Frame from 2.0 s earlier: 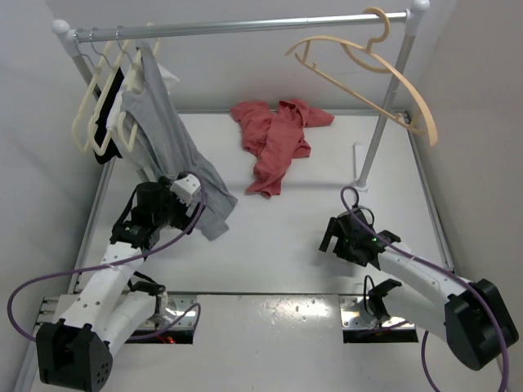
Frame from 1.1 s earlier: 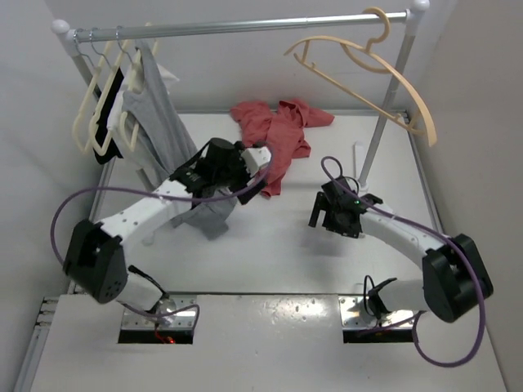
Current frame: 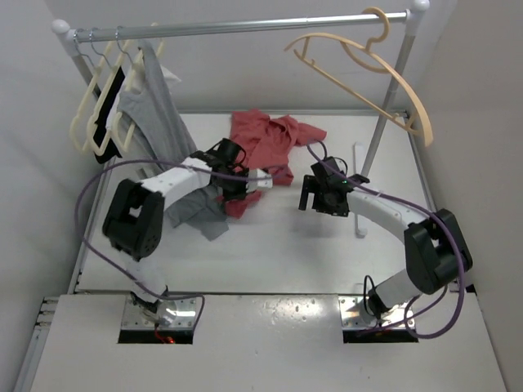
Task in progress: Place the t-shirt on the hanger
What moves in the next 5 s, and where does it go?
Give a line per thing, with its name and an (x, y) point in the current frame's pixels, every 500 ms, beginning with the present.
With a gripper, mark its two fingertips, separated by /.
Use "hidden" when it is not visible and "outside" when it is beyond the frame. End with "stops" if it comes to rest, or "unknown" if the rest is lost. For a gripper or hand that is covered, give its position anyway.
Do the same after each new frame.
red t-shirt: (264, 154) (248, 194) (248, 196) stops
tan plastic hanger: (369, 75) (370, 77) (368, 75) (370, 76) (367, 74) (370, 76) (369, 74) (367, 73) (346, 61) (351, 54) (357, 46)
robot's left gripper: (245, 199)/(245, 199) (240, 217)/(235, 236) (252, 161)/(265, 172) (255, 156)/(263, 161) (254, 167)/(254, 167) (253, 157)/(253, 157) (255, 167)/(255, 167) (254, 172)/(254, 172) stops
robot's right gripper: (304, 208)/(332, 212) (309, 204)/(338, 209) (314, 208)/(343, 212) (314, 206)/(344, 206) (292, 191)/(315, 180) (288, 123)/(311, 104) (376, 67)/(424, 70) (376, 71)/(422, 69) (374, 85)/(381, 84) (377, 91)/(380, 90) (385, 76)/(388, 75)

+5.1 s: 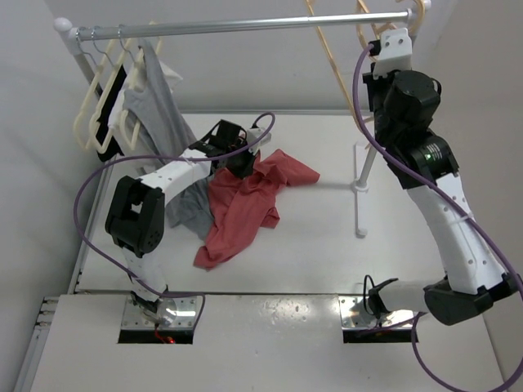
red t-shirt: (248, 199) (248, 199) (248, 199) (247, 198) (247, 195) (247, 195) (247, 195) (252, 188) (253, 184) stops
tan plastic hanger: (358, 45) (332, 92) (320, 149) (323, 184) (320, 194) (313, 195) (307, 191) (300, 175) stops
robot's left gripper: (253, 173)/(253, 173) (252, 173)/(252, 173) (250, 176)/(250, 176) (251, 157)/(251, 157) (255, 149)/(255, 149) (254, 150)/(255, 150) (257, 156)/(257, 156) (276, 170)/(276, 170) (278, 175)/(282, 178) (255, 146)/(268, 165) (244, 198)/(253, 212)
robot's right gripper: (387, 75)/(390, 75) (361, 111)/(364, 110) (346, 173)/(348, 172) (351, 207)/(353, 206) (347, 215)/(349, 214) (336, 213)/(338, 213) (329, 207)/(330, 207) (325, 184)/(327, 183) (318, 194)/(320, 194) (319, 188)/(321, 187) (322, 185)/(324, 185)

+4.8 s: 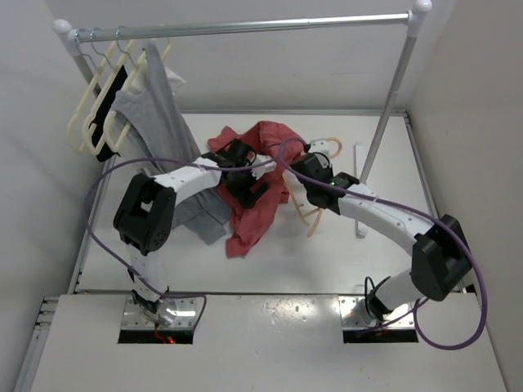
red t-shirt: (255, 179) (257, 189) (259, 198) (257, 205) (256, 207) (255, 207) (255, 210) (255, 210) (255, 210) (255, 210) (251, 212)
tan plastic hanger: (302, 176) (300, 171) (301, 174) (303, 183) (304, 187) (304, 187) (302, 190) (301, 193) (301, 194) (301, 189) (292, 173)
robot's left gripper: (239, 188)/(253, 206) (247, 223)/(247, 223) (248, 236)/(244, 249) (273, 158)/(270, 183) (295, 143)/(289, 172) (299, 146)/(287, 170) (291, 167)/(285, 177) (283, 172)/(283, 172) (287, 173)/(282, 184) (279, 174)/(278, 175) (268, 154)/(268, 156)
robot's right gripper: (322, 186)/(324, 186) (321, 179)/(323, 179) (321, 183)/(323, 182) (322, 191)/(324, 191) (322, 193)/(324, 192) (329, 192)/(331, 191) (327, 191)/(329, 190) (326, 194)/(327, 193) (324, 191)/(326, 190) (321, 194)/(330, 189) (305, 171)/(335, 165)

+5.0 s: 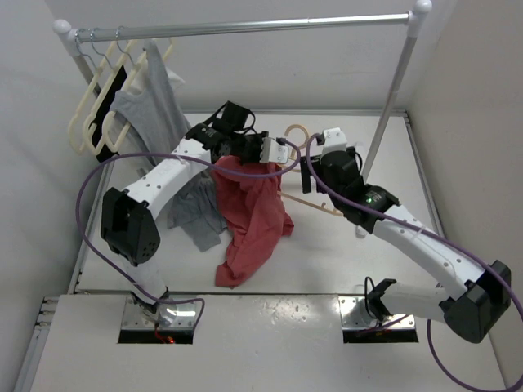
red t-shirt: (251, 212) (250, 212) (250, 212) (253, 211) (255, 211) (266, 217) (269, 220) (272, 216) (275, 217) (281, 214) (288, 212)
tan plastic hanger: (293, 174) (283, 158) (281, 154) (276, 158) (270, 162) (268, 180) (269, 192) (265, 180) (268, 194) (275, 193) (293, 186)
robot's left gripper: (269, 155)/(268, 157) (256, 145)/(257, 146) (255, 141)/(256, 143) (253, 144)/(253, 145) (247, 146)/(247, 147) (242, 165)/(242, 168) (240, 173)/(240, 175) (235, 162)/(236, 165) (236, 176)/(236, 178) (250, 175)/(250, 177) (268, 167)/(268, 169)
robot's right gripper: (306, 173)/(336, 167) (298, 170)/(311, 172) (287, 195)/(305, 211) (270, 193)/(282, 206) (287, 206)/(287, 206) (326, 210)/(326, 210) (338, 216)/(338, 217) (335, 203)/(336, 203) (337, 198)/(338, 198) (327, 184)/(328, 184) (314, 183)/(330, 176)

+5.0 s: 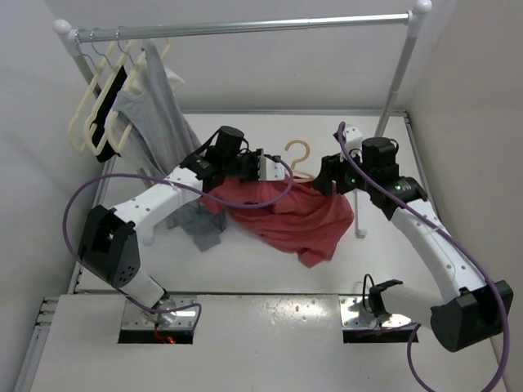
red t-shirt: (288, 212) (290, 211) (289, 208) (297, 208) (304, 209) (312, 204) (320, 202) (327, 181) (331, 141) (337, 120) (337, 116)
tan plastic hanger: (293, 186) (295, 185) (298, 182) (316, 175) (323, 175) (332, 169) (340, 166) (349, 135) (362, 77) (367, 40) (363, 40)
robot's left gripper: (268, 167)/(268, 169) (273, 164)/(273, 166) (270, 156)/(270, 160) (255, 122)/(261, 142) (265, 153)/(265, 154) (270, 140)/(271, 141) (255, 126)/(257, 130) (257, 122)/(265, 141) (245, 147)/(253, 168) (249, 160)/(256, 181) (249, 162)/(255, 182)
robot's right gripper: (314, 183)/(330, 176) (306, 180)/(324, 168) (305, 180)/(306, 179) (329, 176)/(331, 175) (339, 173)/(341, 172) (348, 169)/(350, 167) (359, 171)/(362, 169) (360, 149)/(363, 148) (380, 92)/(383, 91) (380, 58)/(384, 58) (372, 59)/(375, 59)

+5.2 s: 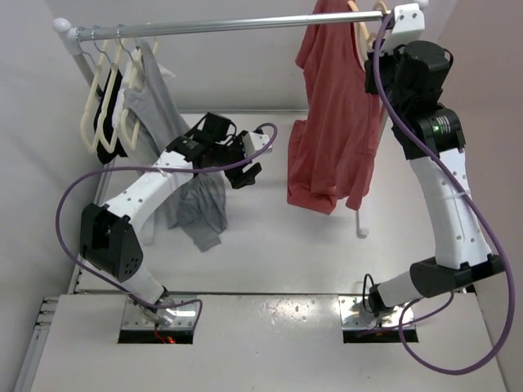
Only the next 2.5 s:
red t-shirt: (337, 116) (342, 139) stops
tan plastic hanger: (361, 41) (365, 59) stops
robot's left gripper: (248, 162)/(255, 183) (249, 164)/(255, 185) (237, 184)/(244, 204) (204, 228)/(216, 244) (200, 220)/(214, 235) unknown
robot's right gripper: (371, 62)/(375, 62) (380, 94)/(423, 89) (400, 152)/(441, 163) (390, 204)/(419, 225) (398, 211)/(421, 236) unknown

